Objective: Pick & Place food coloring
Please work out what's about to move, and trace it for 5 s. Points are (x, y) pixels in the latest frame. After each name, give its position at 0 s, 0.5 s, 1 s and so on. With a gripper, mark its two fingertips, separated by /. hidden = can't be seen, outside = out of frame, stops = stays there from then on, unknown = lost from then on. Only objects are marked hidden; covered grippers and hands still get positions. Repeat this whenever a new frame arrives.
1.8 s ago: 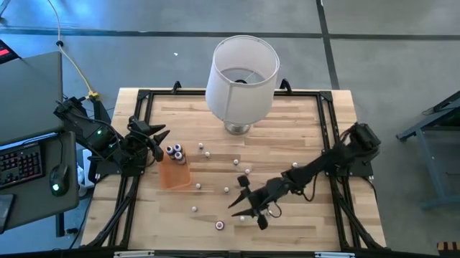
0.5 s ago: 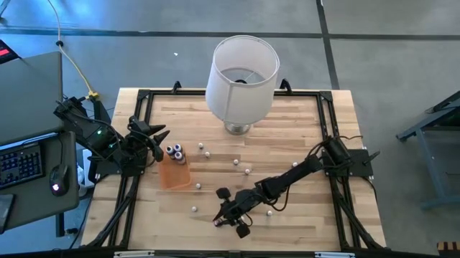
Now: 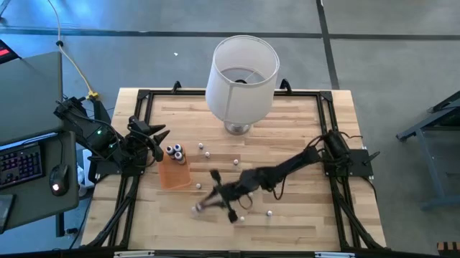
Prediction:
purple food coloring bottle: (198, 207) (171, 177) (173, 158) (174, 157) (175, 157) (175, 157) hidden hidden hidden hidden hidden
robot's left gripper: (166, 126)/(170, 130) (166, 124)/(169, 129) (166, 125)/(170, 129) (166, 125)/(170, 130) (175, 141)/(177, 146) (200, 182)/(201, 187) (218, 169)/(219, 175) (226, 156)/(227, 161) stops
robot's right gripper: (200, 206)/(200, 203) (170, 174)/(170, 171) (172, 156)/(172, 154) (171, 156)/(172, 151) (183, 169)/(183, 163) (248, 149)/(250, 145) (267, 159)/(269, 155) (290, 170)/(291, 165) (295, 165)/(298, 159) (291, 163)/(293, 156) (288, 163)/(289, 161)

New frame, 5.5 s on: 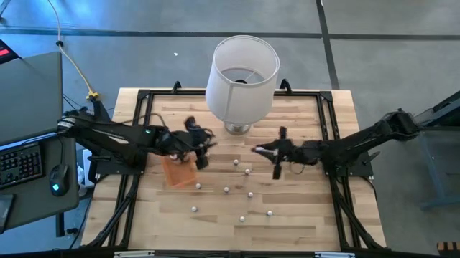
small white-capped dropper bottle: (256, 150) (201, 168) (188, 169) (187, 166) hidden (186, 166) hidden hidden hidden hidden hidden
robot's left gripper: (216, 137)/(218, 142) (206, 125)/(209, 130) (205, 129)/(207, 135) (203, 134)/(205, 139) (197, 187)/(195, 192) (198, 196)/(197, 202) (205, 186)/(203, 192) (202, 186)/(200, 191) (200, 184)/(198, 189) (200, 184)/(198, 188) (203, 186)/(203, 187)
robot's right gripper: (255, 151)/(255, 147) (198, 168)/(199, 164) (186, 171)/(187, 167) (191, 168)/(192, 159) (243, 153)/(244, 145) (258, 168)/(259, 159) (265, 160)/(266, 152) stops

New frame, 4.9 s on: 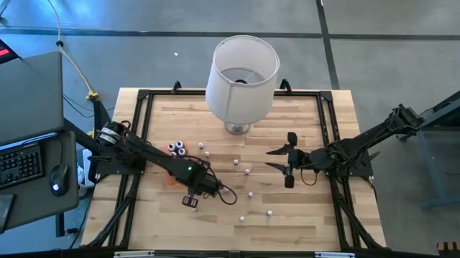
robot's left gripper: (202, 186)/(201, 187) (187, 174)/(187, 176) (168, 172)/(168, 173) (168, 169)/(169, 171) (175, 170)/(177, 177) (197, 202)/(195, 210) (196, 205)/(194, 212) (196, 206)/(194, 212) (197, 206)/(196, 209) (188, 187)/(188, 188) (175, 172)/(176, 174)

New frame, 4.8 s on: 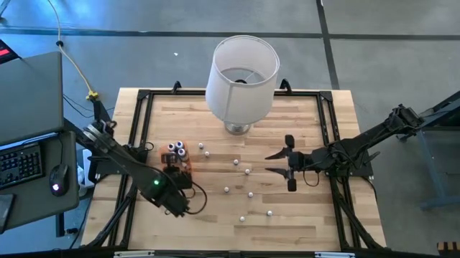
robot's left gripper: (179, 172)/(179, 174) (175, 172)/(175, 174) (173, 169)/(174, 175) (184, 159)/(185, 166) (190, 158)/(192, 165) (192, 159)/(194, 166) (192, 146)/(195, 153) (192, 134)/(196, 140) (192, 134)/(195, 140) (192, 134)/(196, 141) (183, 137)/(187, 144)
robot's right gripper: (265, 168)/(265, 159) (265, 169)/(265, 160) (265, 169)/(265, 160) (258, 174)/(257, 166) (233, 185)/(231, 178) (224, 194)/(222, 188) (209, 182)/(209, 179) (182, 177)/(182, 173) (179, 171)/(179, 167) (182, 172)/(182, 166) (246, 144)/(247, 137)

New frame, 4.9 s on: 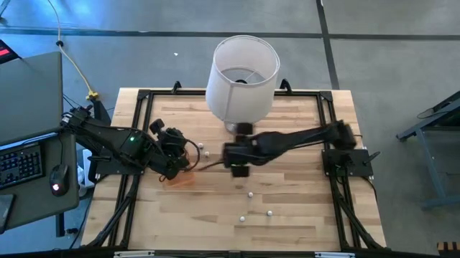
robot's left gripper: (183, 134)/(187, 140) (190, 141)/(194, 147) (200, 142)/(202, 147) (201, 144)/(204, 149) (200, 141)/(202, 147) (201, 141)/(204, 146) (202, 141)/(204, 147) (199, 143)/(201, 148) (201, 145)/(202, 148) (196, 151)/(197, 154) (182, 159)/(183, 162)
robot's right gripper: (233, 151)/(233, 144) (262, 153)/(265, 147) (291, 146)/(295, 140) (279, 149)/(282, 143) (271, 153)/(274, 147) stops

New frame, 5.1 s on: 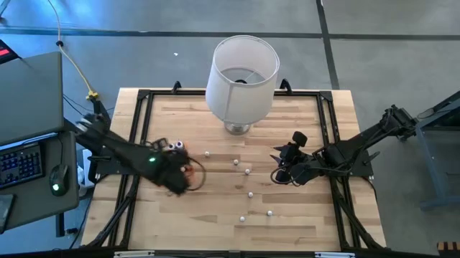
robot's left gripper: (176, 158)/(177, 162) (159, 159)/(161, 162) (162, 159)/(164, 162) (166, 154)/(169, 156) (170, 152)/(173, 154) (166, 153)/(168, 156) (168, 152)/(170, 156) (165, 151)/(168, 154) (169, 149)/(172, 152) (187, 156)/(189, 160) (187, 155)/(190, 160)
robot's right gripper: (270, 155)/(273, 149) (269, 155)/(272, 149) (268, 154)/(271, 148) (268, 154)/(271, 148) (268, 154)/(271, 148) (268, 155)/(271, 148) (267, 155)/(270, 149) (267, 156)/(270, 149) (266, 157)/(269, 150) (249, 170)/(250, 164) (246, 174)/(247, 168)

